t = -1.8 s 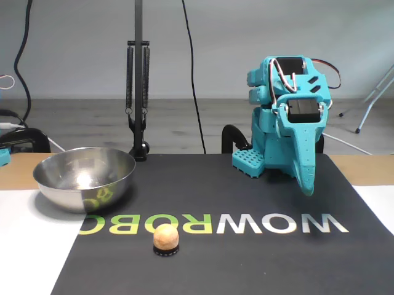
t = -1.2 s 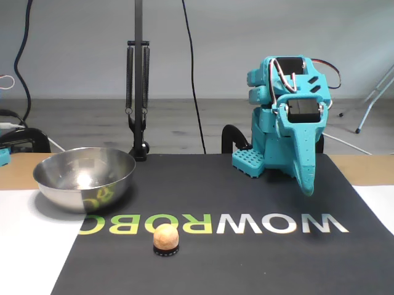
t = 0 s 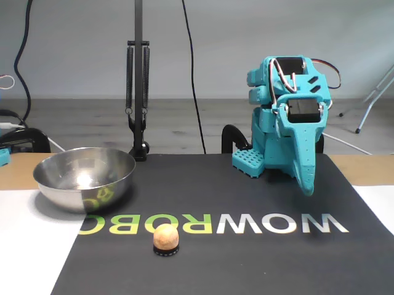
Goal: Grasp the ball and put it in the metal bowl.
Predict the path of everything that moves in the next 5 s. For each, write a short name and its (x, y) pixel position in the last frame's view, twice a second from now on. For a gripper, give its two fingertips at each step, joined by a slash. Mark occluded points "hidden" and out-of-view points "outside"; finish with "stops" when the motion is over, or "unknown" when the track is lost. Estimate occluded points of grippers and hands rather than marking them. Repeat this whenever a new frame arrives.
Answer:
gripper: (308, 191)/(308, 191) (308, 191)/(308, 191) (308, 191)/(308, 191) (308, 191)/(308, 191) (309, 192)/(309, 192) (309, 192)/(309, 192) (304, 191)/(304, 191) (299, 156)/(299, 156) (301, 140)/(301, 140) (303, 157)/(303, 157) (299, 186)/(299, 186)

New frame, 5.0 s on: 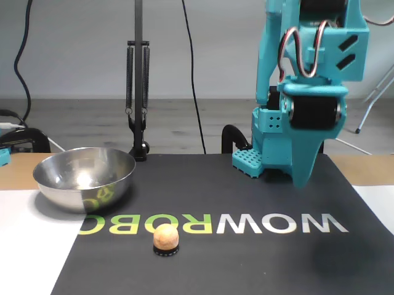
gripper: (299, 186)/(299, 186) (297, 188)/(297, 188) (293, 188)/(293, 188) (292, 189)/(292, 189) (278, 188)/(278, 188) (261, 186)/(261, 186) (238, 183)/(238, 183) (208, 206)/(208, 206) (196, 206)/(196, 206) (178, 204)/(178, 204) (173, 202)/(173, 202)

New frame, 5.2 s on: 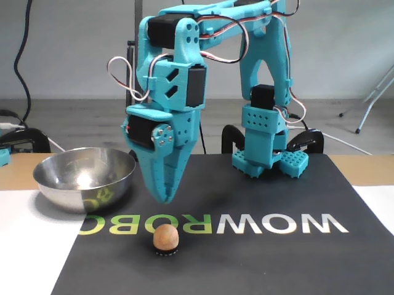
gripper: (166, 204)/(166, 204) (158, 206)/(158, 206) (162, 214)/(162, 214) (161, 216)/(161, 216) (158, 219)/(157, 219) (168, 220)/(168, 220) (167, 220)/(167, 220) (167, 220)/(166, 220) (170, 224)/(147, 235) (173, 224)/(151, 237) (173, 224)/(151, 237)

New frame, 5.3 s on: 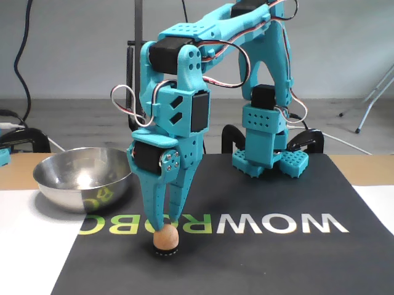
tan ball with black base: (166, 239) (166, 239) (167, 238) (167, 238) (167, 238) (167, 238) (165, 228) (187, 200) (166, 187) (145, 175) (125, 163)
gripper: (173, 224)/(151, 237) (174, 226)/(142, 245) (176, 237)/(143, 260) (178, 239)/(145, 263) (177, 241)/(151, 260) (176, 239)/(151, 258) (173, 228)/(147, 242) (193, 200)/(170, 211) (184, 185)/(158, 192) (156, 176)/(125, 179) (135, 166)/(101, 167)

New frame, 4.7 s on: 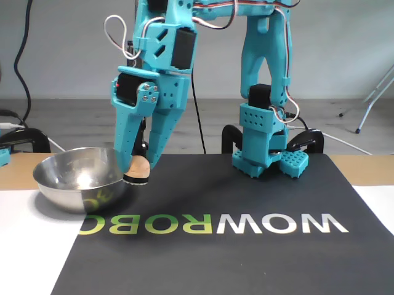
tan ball with black base: (137, 170) (119, 159) (108, 154) (94, 154) (95, 157) (95, 159) (95, 160) (95, 160) (95, 160) (94, 160) (91, 160)
gripper: (146, 171)/(113, 174) (129, 162)/(95, 162) (120, 155)/(85, 154) (103, 157)/(68, 155) (103, 157)/(68, 156) (105, 163)/(70, 162) (105, 163)/(70, 162) (105, 163)/(70, 162) (105, 163)/(70, 162) (105, 163)/(70, 162) (102, 163)/(67, 162)

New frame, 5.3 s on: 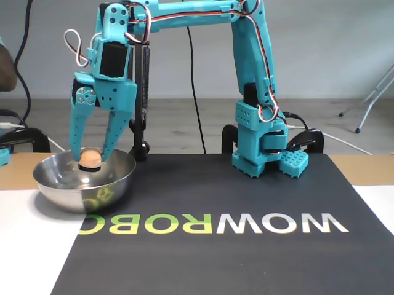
tan ball with black base: (90, 160) (91, 164) (94, 170) (94, 171) (106, 184) (79, 182) (80, 180) (94, 179) (98, 178) stops
gripper: (99, 163)/(65, 161) (99, 163)/(60, 161) (105, 173)/(66, 175) (103, 174)/(64, 175) (103, 173)/(56, 174) (103, 174)/(60, 175) (103, 172)/(103, 172) (110, 177)/(110, 177) (145, 154)/(145, 154) (181, 160)/(181, 160) (244, 166)/(244, 166)

